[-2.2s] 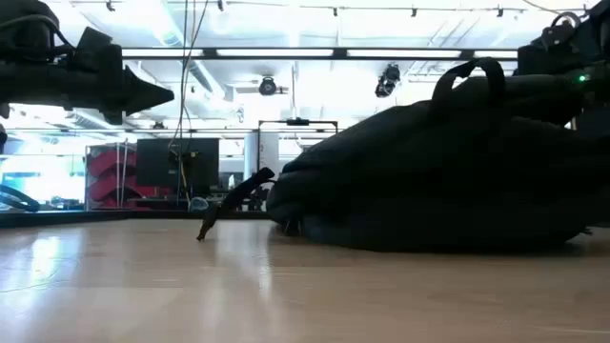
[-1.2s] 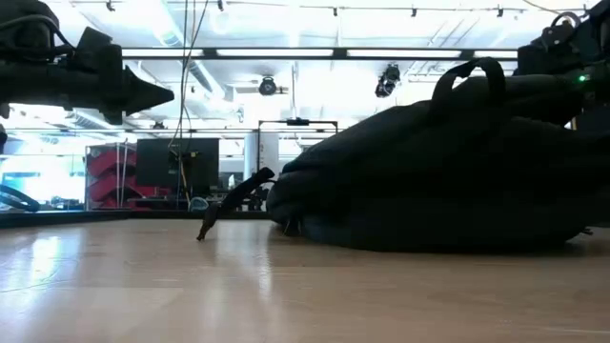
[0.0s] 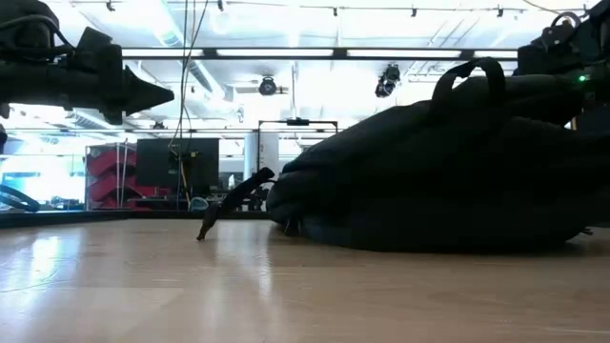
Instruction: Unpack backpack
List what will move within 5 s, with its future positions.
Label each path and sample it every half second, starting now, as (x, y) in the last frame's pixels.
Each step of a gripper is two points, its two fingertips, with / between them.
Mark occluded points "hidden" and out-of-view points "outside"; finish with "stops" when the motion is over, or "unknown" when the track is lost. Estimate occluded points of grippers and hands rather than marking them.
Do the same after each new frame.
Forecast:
robot's right gripper: (469, 106)/(470, 107) (469, 106)/(470, 107) (469, 106)/(470, 107) (469, 106)/(470, 107) (469, 106)/(470, 107) (469, 106)/(470, 107) (469, 106)/(470, 107) (469, 106)/(470, 107) (467, 91)/(467, 93) (489, 17)/(486, 22) outside

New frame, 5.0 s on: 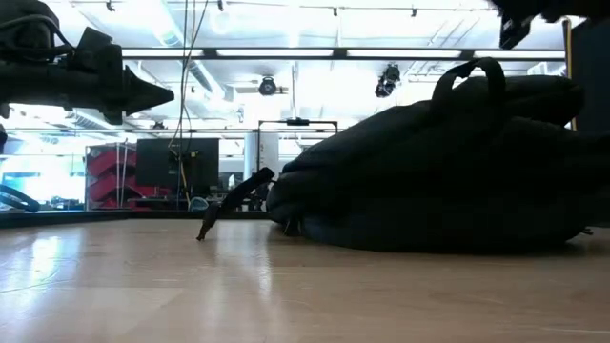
robot's right gripper: outside (402, 28)/(402, 28) (409, 0)/(409, 0) outside outside outside outside (476, 15)/(476, 15) (499, 2)/(495, 3) (545, 31)/(532, 32) (606, 95)/(545, 90)

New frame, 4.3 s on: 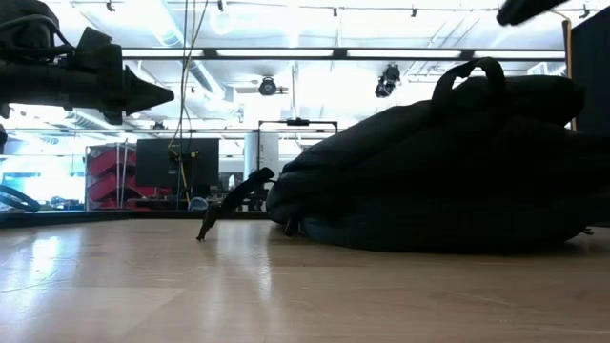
black backpack: (446, 173) (446, 173) (446, 173) (432, 185) (418, 175) (393, 148) (366, 116) (345, 95) (332, 96) (325, 101) (329, 110)
robot's left gripper: (175, 96)/(175, 96) (175, 96)/(175, 96) (175, 96)/(175, 96) (175, 96)/(175, 96) (175, 96)/(175, 96) (175, 96)/(175, 96) (176, 90)/(176, 90) (171, 47)/(171, 47) (195, 3)/(195, 3) outside outside
robot's right gripper: (512, 21)/(507, 22) (596, 47)/(556, 51) (565, 105)/(505, 83) (521, 180)/(487, 154) (484, 158)/(484, 157) (446, 106)/(446, 106) (416, 49)/(416, 49) (401, 2)/(401, 2) outside (362, 18)/(362, 18) (356, 27)/(356, 27)

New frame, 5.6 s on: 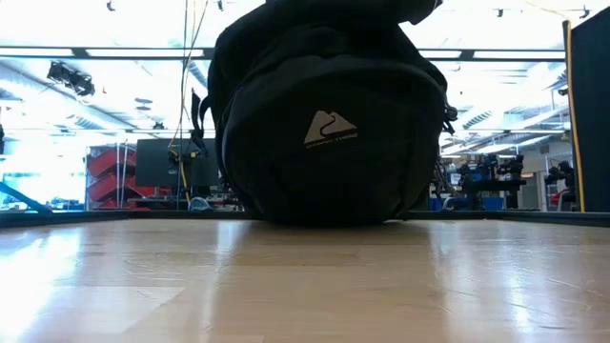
black backpack: (329, 111) (326, 117) (322, 107) (313, 87) (292, 82) (302, 90) (311, 98) (318, 108) (306, 132) (293, 156) (301, 160)
robot's left gripper: outside (327, 58)/(329, 72) (322, 37)/(322, 37) outside outside outside outside (316, 40)/(316, 40) (304, 126)/(304, 126) (281, 155)/(283, 156) (280, 122)/(288, 129)
robot's right gripper: (355, 28)/(355, 28) (352, 28)/(352, 28) (364, 2)/outside outside (416, 112)/(416, 112) (404, 103)/(404, 103) (393, 28)/(393, 28) (449, 39)/(449, 39) (444, 60)/(444, 60) (424, 91)/(424, 91) (417, 96)/(417, 96)

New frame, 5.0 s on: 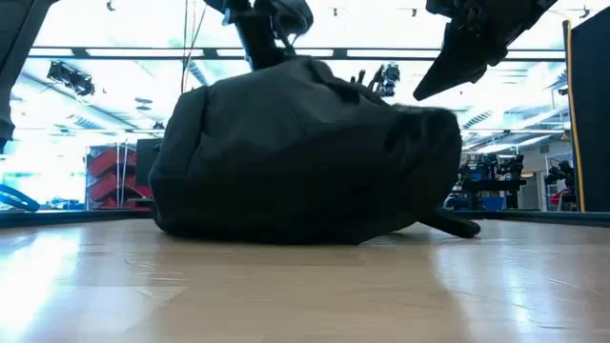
black backpack: (303, 159) (315, 177) (315, 177) (311, 178) (314, 177) (337, 172) (354, 172) (352, 169) (289, 149) (285, 135) (286, 153)
robot's left gripper: (282, 120)/(290, 126) (276, 123)/(285, 130) (270, 120)/(270, 125) (281, 127)/(284, 126) (229, 177)/(230, 176) (240, 180)/(238, 172) (328, 87)/(333, 84) (295, 166)/(296, 167) (261, 182)/(259, 177) (261, 129)/(257, 124) (305, 101)/(303, 98)
robot's right gripper: (417, 96)/(417, 96) (390, 103)/(391, 105) (362, 13)/(354, 24) (360, 182)/(351, 156) (381, 105)/(381, 101) (378, 11)/(378, 11) (393, 62)/(393, 62) (485, 190)/(485, 190) (429, 154)/(429, 154) (428, 79)/(428, 79) (474, 7)/(474, 7)

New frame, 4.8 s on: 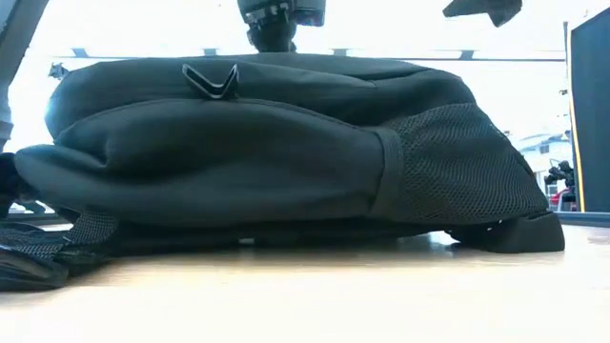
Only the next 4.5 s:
black backpack: (286, 152) (286, 153) (314, 167) (376, 173) (391, 173) (391, 173) (391, 173) (391, 173) (424, 177) (429, 179)
robot's left gripper: (292, 96)/(290, 91) (319, 129)/(319, 129) (255, 179)/(255, 175) (272, 138)/(265, 132) (280, 60)/(276, 52) (218, 109)/(211, 110) (179, 85)/(178, 85) (201, 136)/(201, 137) (227, 108)/(227, 108) (232, 150)/(232, 150)
robot's right gripper: (444, 13)/(444, 13) (470, 136)/(470, 136) (462, 166)/(462, 166) (461, 104)/(461, 104) (490, 53)/(490, 53) outside outside (344, 71)/(344, 71) (381, 171)/(381, 171) (393, 181)/(393, 181)

